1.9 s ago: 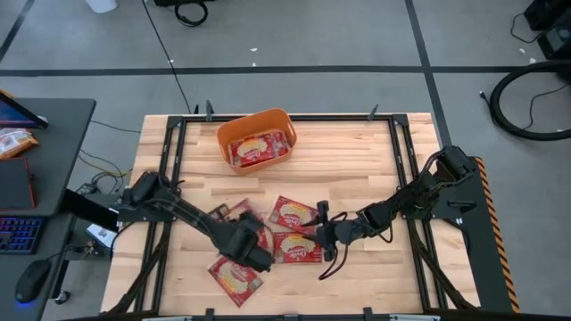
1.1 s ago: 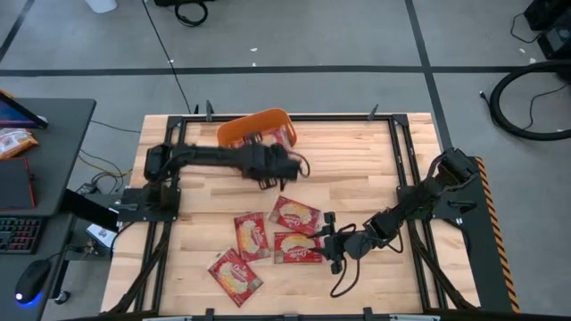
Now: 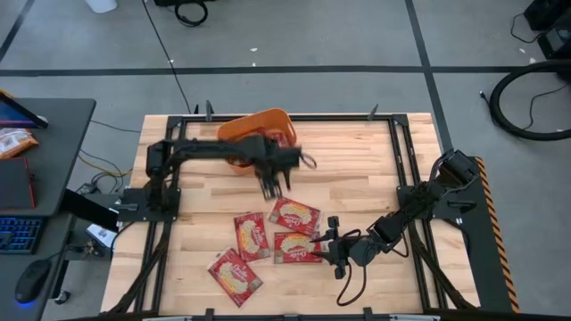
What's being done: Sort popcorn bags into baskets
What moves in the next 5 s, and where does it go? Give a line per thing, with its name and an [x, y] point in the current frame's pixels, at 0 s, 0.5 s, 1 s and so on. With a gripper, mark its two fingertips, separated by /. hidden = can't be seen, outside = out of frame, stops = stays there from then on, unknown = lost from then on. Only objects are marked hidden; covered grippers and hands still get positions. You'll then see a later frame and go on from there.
red popcorn bag: [235, 277] [235, 277] [235, 277] [235, 277] [235, 277] [232, 272] [229, 267] [243, 255] [257, 244] [266, 239] [270, 236]
robot's left gripper: [268, 174]/[272, 185] [264, 243]/[266, 255] [240, 285]/[241, 297] [224, 284]/[223, 296] [222, 277]/[219, 288] [222, 277]/[219, 286] [217, 279]/[217, 280] [222, 259]/[222, 259] [246, 250]/[246, 250] [256, 247]/[256, 247] [261, 249]/[261, 249]
robot's right gripper: [311, 253]/[310, 242] [311, 252]/[309, 241] [306, 248]/[305, 237] [302, 244]/[301, 233] [303, 245]/[301, 234] [302, 246]/[301, 235] [302, 246]/[301, 235] [306, 251]/[304, 240] [309, 256]/[308, 245] [294, 257]/[292, 248] [281, 248]/[279, 242]

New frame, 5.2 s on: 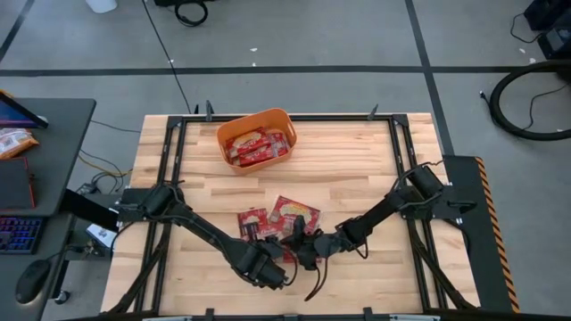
red popcorn bag: [270, 235] [270, 235] [271, 239] [268, 227] [266, 195] [262, 144] [251, 141] stops
robot's left gripper: [261, 250]/[262, 251] [264, 239]/[268, 253] [262, 236]/[264, 244] [260, 239]/[260, 241] [262, 192]/[263, 194] [255, 146]/[255, 148] [249, 136]/[250, 138] [255, 137]/[257, 146] [283, 202]/[283, 212] [293, 217]/[293, 231] [293, 219]/[292, 232]
robot's right gripper: [280, 244]/[279, 242] [280, 241]/[280, 239] [281, 240]/[281, 238] [292, 234]/[292, 225] [313, 236]/[315, 224] [319, 245]/[320, 233] [325, 254]/[324, 242] stops

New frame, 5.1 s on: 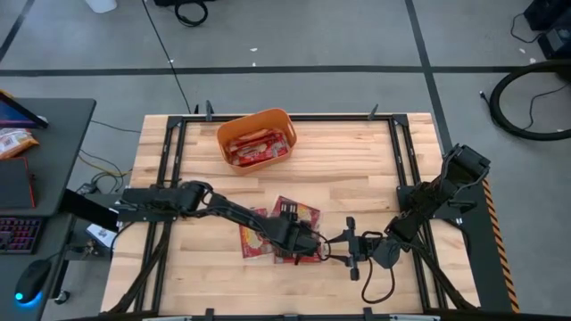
red popcorn bag: [294, 215] [293, 215] [282, 163] [251, 139] stops
robot's left gripper: [291, 219]/[291, 231] [285, 221]/[285, 222] [275, 175]/[275, 176] [248, 140]/[249, 141] [247, 137]/[250, 142] [272, 183]/[276, 191] [285, 237]/[289, 247] [300, 258]/[304, 268] [303, 258]/[302, 269] [293, 253]/[292, 264] [290, 255]/[290, 256]

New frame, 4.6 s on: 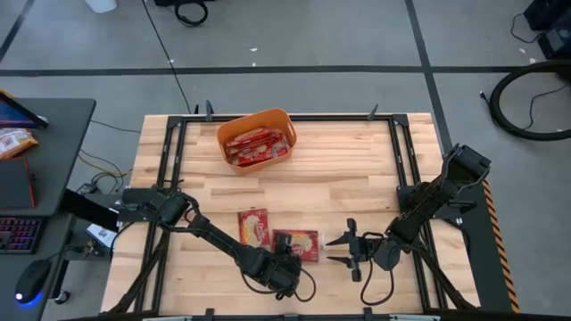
red popcorn bag: [295, 246] [292, 245] [281, 206] [263, 141] [255, 140] [249, 139] stops
robot's left gripper: [292, 253]/[291, 262] [289, 255]/[289, 256] [279, 217]/[279, 217] [261, 155]/[261, 155] [253, 137]/[254, 137] [255, 145]/[259, 151] [263, 208]/[268, 214] [263, 230]/[271, 236] [261, 231]/[269, 237] [262, 239]/[264, 243] [265, 242]/[266, 247]

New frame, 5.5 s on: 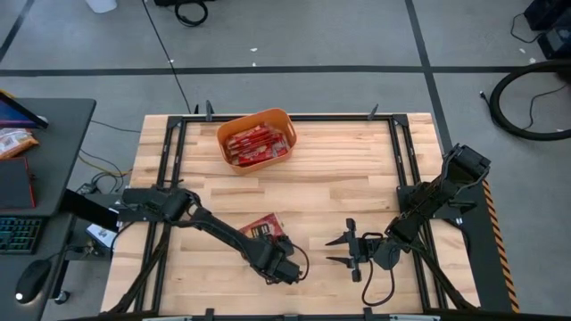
red popcorn bag: [262, 234] [257, 233] [255, 233] [252, 232] [251, 228] [250, 191] [248, 154] [248, 139] stops
robot's left gripper: [269, 246]/[273, 258] [265, 245]/[267, 254] [262, 242]/[265, 250] [254, 240]/[256, 246] [253, 238]/[253, 238] [259, 204]/[259, 204] [262, 148]/[262, 148] [254, 133]/[254, 133] [252, 145]/[253, 149] [253, 140]/[256, 147] [267, 157]/[268, 162]
robot's right gripper: [326, 258]/[326, 246] [326, 258]/[326, 246] [326, 258]/[326, 246] [326, 258]/[326, 246] [326, 258]/[326, 246] [326, 258]/[326, 246] [326, 258]/[326, 246] [327, 256]/[326, 244] [326, 256]/[326, 244] [329, 255]/[329, 243] [339, 249]/[338, 239]

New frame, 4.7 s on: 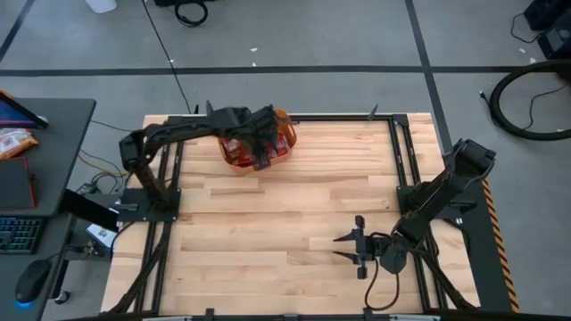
robot's left gripper: [264, 146]/[267, 152] [269, 157]/[270, 163] [263, 159]/[265, 165] [251, 171]/[252, 177] [236, 186]/[236, 186] [224, 198]/[223, 198] [216, 206]/[216, 207] [207, 215]/[207, 215] stops
robot's right gripper: [333, 253]/[332, 242] [344, 240]/[344, 230] [355, 220]/[354, 212] [363, 211]/[361, 203] [362, 196]/[360, 189] [361, 177]/[362, 172] stops

